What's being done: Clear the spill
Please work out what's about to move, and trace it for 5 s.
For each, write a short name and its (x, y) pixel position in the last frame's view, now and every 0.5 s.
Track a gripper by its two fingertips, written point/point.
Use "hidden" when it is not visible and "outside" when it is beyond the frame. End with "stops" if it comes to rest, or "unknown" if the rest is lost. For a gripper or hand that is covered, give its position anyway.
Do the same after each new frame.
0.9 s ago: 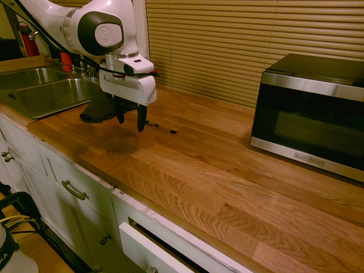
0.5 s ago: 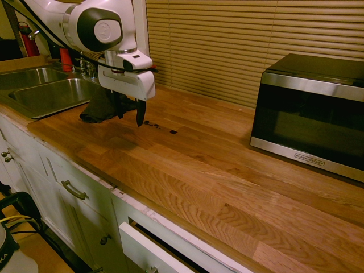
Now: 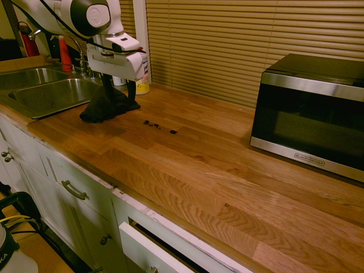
dark cloth: (108, 105) (108, 105) (108, 105) (108, 105) (108, 105) (111, 106) (116, 107) (131, 113) (144, 118) (160, 126) (172, 131)
robot gripper: (110, 99)/(131, 105) (93, 90)/(110, 95) (94, 92)/(108, 96) (95, 94)/(108, 98) (97, 97)/(108, 100) (106, 98)/(113, 100) (116, 100)/(123, 103) (134, 105)/(141, 107) (148, 110)/(155, 112) (166, 118)/(174, 121) (177, 123)/(185, 126)

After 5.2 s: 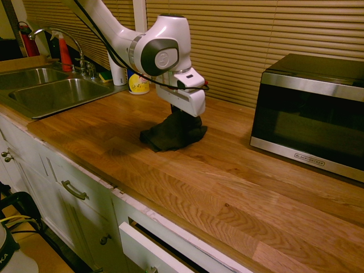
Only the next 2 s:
dark cloth: (175, 133) (150, 121) (132, 114) (117, 108) (103, 105)
robot gripper: (179, 124)/(186, 127) (144, 113)/(151, 115) (125, 105)/(131, 107) (109, 100)/(115, 103) (95, 96)/(101, 98)

